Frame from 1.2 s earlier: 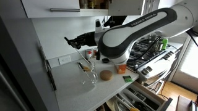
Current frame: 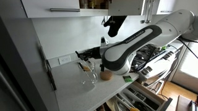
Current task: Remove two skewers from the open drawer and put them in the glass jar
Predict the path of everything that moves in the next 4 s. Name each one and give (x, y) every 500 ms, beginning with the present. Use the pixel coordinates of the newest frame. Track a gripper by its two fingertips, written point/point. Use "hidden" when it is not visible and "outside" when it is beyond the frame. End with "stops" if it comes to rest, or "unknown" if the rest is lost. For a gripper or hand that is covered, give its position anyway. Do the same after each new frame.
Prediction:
metal skewer with black handle: (85, 64) (87, 66) (89, 69) (90, 71) (90, 73) stops
gripper: (79, 56)/(78, 57) (82, 57)/(81, 58) (82, 59)/(81, 60) (83, 58)/(81, 60) (83, 55)/(80, 57) (89, 48)/(82, 53) (100, 51)/(94, 56) (107, 57)/(102, 64) (99, 54)/(94, 61)

